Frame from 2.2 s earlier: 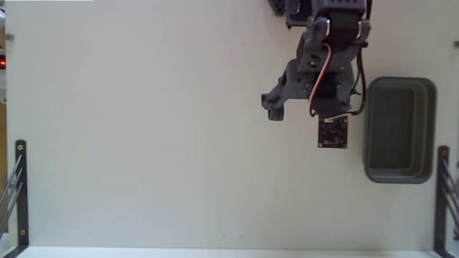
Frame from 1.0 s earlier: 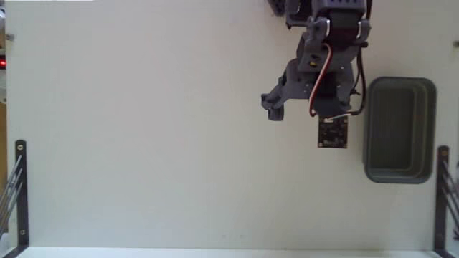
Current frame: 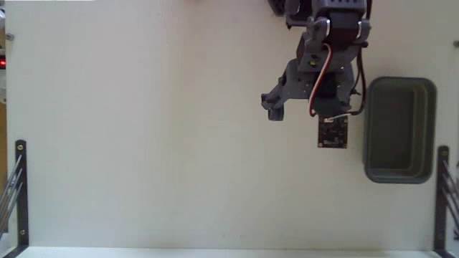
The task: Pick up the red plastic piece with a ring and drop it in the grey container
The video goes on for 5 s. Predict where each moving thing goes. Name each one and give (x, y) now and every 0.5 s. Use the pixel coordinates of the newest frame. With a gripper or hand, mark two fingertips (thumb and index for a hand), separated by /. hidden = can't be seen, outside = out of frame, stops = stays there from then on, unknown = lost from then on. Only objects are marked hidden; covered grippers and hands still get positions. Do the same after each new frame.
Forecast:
human hand: outside (200, 84)/(169, 89) (203, 44)/(159, 63) outside outside outside outside outside outside outside outside

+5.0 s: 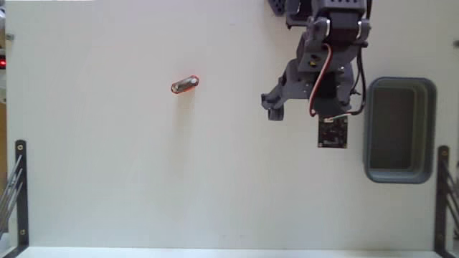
gripper: (313, 110)/(313, 51) (313, 110)/(313, 51) (313, 110)/(313, 51) (313, 110)/(313, 51) (313, 110)/(313, 51) (303, 109)/(308, 52) (273, 103)/(293, 50) (247, 91)/(280, 45) (226, 75)/(270, 39) (219, 68)/(266, 36) (217, 66)/(265, 35)

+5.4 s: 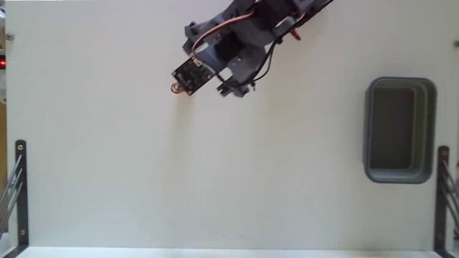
gripper: (216, 68)/(265, 35) (204, 80)/(253, 46) (193, 90)/(242, 56) (192, 91)/(241, 58) (191, 93)/(238, 61) (192, 93)/(238, 61) (193, 92)/(238, 62) (193, 93)/(237, 63) (193, 93)/(236, 64) (193, 93)/(235, 64) (192, 94)/(233, 66)

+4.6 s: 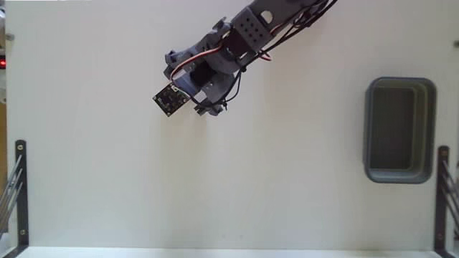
gripper: (193, 93)/(235, 65) (192, 94)/(233, 66) (192, 94)/(230, 68) (192, 94)/(228, 70) (192, 95)/(225, 72) (192, 95)/(223, 73) (191, 95)/(221, 75) (191, 96)/(218, 77) (191, 96)/(215, 79) (191, 96)/(213, 81) (190, 96)/(211, 82)

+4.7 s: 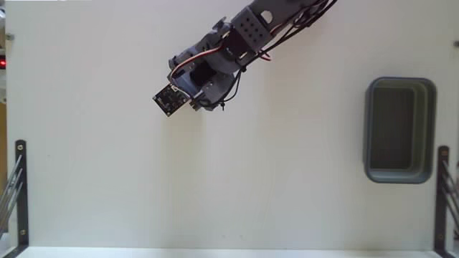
gripper: (191, 96)/(212, 81) (190, 96)/(209, 83) (190, 96)/(207, 85) (190, 96)/(204, 87) (190, 96)/(202, 89) (190, 96)/(199, 90) (190, 96)/(196, 92) (190, 96)/(194, 94) stops

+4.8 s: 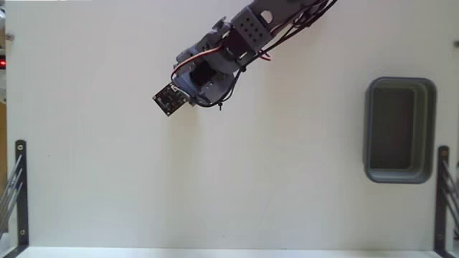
gripper: (191, 96)/(191, 96) (191, 96)/(191, 95) (192, 94)/(193, 94) (194, 92)/(194, 92) (190, 94)/(190, 94) (185, 96)/(186, 96) (185, 96)/(185, 96) (203, 117)/(204, 117) (249, 149)/(250, 149) (313, 166)/(313, 166) (374, 160)/(374, 160)

